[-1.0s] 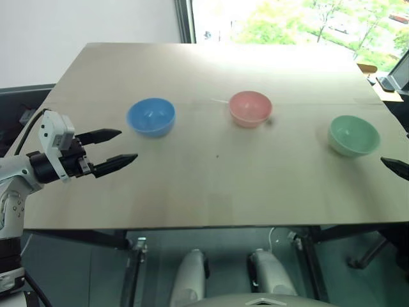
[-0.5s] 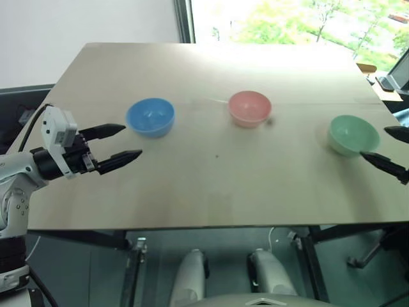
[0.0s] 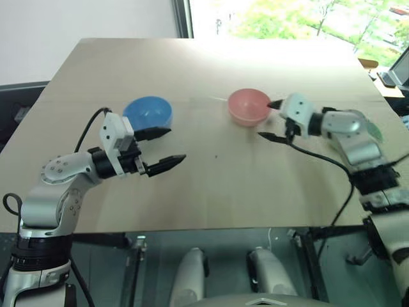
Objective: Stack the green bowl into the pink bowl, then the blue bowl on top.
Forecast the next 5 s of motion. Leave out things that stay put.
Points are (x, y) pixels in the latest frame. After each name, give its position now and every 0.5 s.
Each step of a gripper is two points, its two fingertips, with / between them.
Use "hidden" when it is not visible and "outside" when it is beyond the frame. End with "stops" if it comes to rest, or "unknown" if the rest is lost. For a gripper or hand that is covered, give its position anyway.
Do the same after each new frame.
pink bowl: (250, 109) (251, 108) (245, 105) (246, 125) (249, 131) (249, 131) (249, 131) (249, 131) (249, 131) (254, 132) (254, 132)
green bowl: (354, 136) (354, 136) (354, 136) (354, 136) (354, 136) (354, 136) (360, 132) (311, 129) (262, 127) (254, 125) (254, 125)
left gripper: (171, 130)/(187, 155) (167, 141)/(184, 168) (164, 137)/(182, 163) (164, 134)/(183, 159) (157, 127)/(178, 150) (196, 125)/(205, 159) (202, 129)/(209, 163) (187, 128)/(199, 158) (173, 127)/(190, 153) (153, 104)/(174, 131) (143, 118)/(158, 136)
right gripper: (267, 105)/(258, 133) (252, 121)/(248, 130) (244, 125)/(243, 129) (246, 139)/(248, 150) (253, 124)/(253, 154) (338, 138)/(322, 148) (335, 138)/(331, 143) (295, 126)/(289, 141) (255, 115)/(247, 139) (311, 116)/(296, 139) (348, 123)/(334, 158)

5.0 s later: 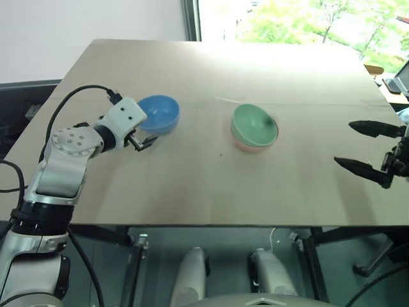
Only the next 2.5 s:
blue bowl: (155, 115) (155, 115) (182, 97) (215, 74) (261, 125) (258, 125)
left gripper: (143, 118)/(158, 136) (146, 120)/(163, 140) (178, 111)/(189, 124) (215, 100)/(219, 104) (256, 120)/(253, 134) (222, 88)/(228, 107)
right gripper: (348, 123)/(334, 158) (355, 121)/(341, 157) (352, 125)/(338, 161) (350, 131)/(336, 166) (348, 131)/(332, 166) (346, 134)/(331, 168)

